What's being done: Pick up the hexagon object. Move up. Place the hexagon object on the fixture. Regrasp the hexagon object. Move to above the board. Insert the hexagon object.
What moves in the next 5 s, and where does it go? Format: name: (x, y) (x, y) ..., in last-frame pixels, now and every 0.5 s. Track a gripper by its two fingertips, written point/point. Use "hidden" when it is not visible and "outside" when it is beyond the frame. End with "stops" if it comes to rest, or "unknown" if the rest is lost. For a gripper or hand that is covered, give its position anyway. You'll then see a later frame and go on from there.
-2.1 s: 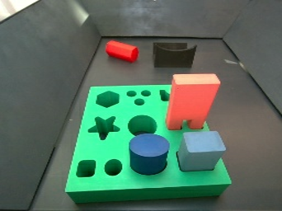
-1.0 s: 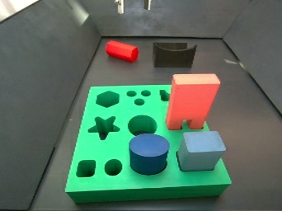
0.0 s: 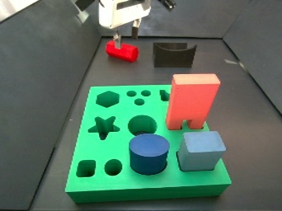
red hexagonal peg: (122, 51) (122, 51) (121, 52) (122, 51) (122, 45) (122, 33) (123, 18) (124, 4) (138, 3) (155, 5) (166, 6)
gripper: (135, 40)/(121, 48) (133, 53)/(120, 61) (131, 53)/(124, 57) (131, 53)/(125, 57) (131, 48)/(125, 52) (131, 33)/(124, 37) (131, 15)/(123, 18) (132, 1)/(124, 3) (148, 5)/(137, 7) (163, 7)/(150, 8) (176, 7)/(162, 8)

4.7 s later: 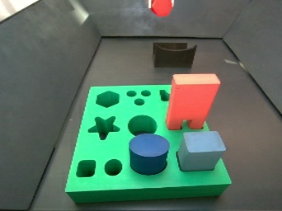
red hexagonal peg: (161, 6) (169, 7) (177, 7) (176, 23) (174, 38) (174, 41) (175, 43) stops
gripper: (169, 8)/(155, 9) (179, 6)/(166, 7) (187, 6)/(173, 6) (185, 13)/(171, 14) (182, 39)/(170, 38) (182, 46)/(171, 46) (190, 46)/(164, 45) (195, 27)/(167, 26) (199, 9)/(169, 6) (202, 3)/outside (201, 3)/outside

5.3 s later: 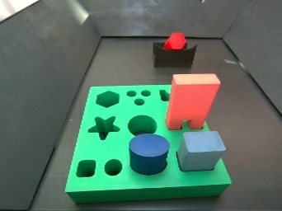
red hexagonal peg: (175, 44) (175, 44) (175, 44) (175, 44) (175, 44) (175, 44) (175, 44) (174, 42) (173, 36) (174, 20) (175, 10)
gripper: (200, 2)/outside outside outside outside (192, 7)/(163, 5) (188, 28)/(161, 27) (185, 43)/(160, 44) (186, 47)/(161, 47) (179, 42)/(168, 42) (181, 22)/(169, 23) outside

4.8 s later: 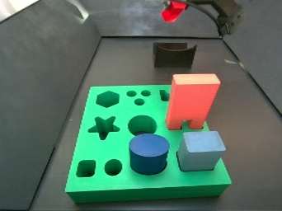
red hexagonal peg: (175, 10) hidden hidden hidden hidden hidden (139, 0) (137, 6) (132, 16) (127, 27) (120, 43)
gripper: (182, 8)/(169, 9) outside outside outside outside outside outside outside (148, 5)/(126, 1) (139, 23)/(119, 18) (128, 43)/(110, 37)

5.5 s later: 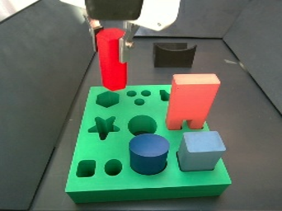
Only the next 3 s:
red hexagonal peg: (112, 59) (106, 70) (101, 75) (104, 78) (104, 78) (108, 80) (108, 81)
gripper: (122, 59)/(106, 53) (115, 71)/(99, 64) (110, 75)/(94, 68) (113, 78)/(97, 71) (114, 78)/(97, 72) (117, 78)/(99, 73) (118, 82)/(101, 77)

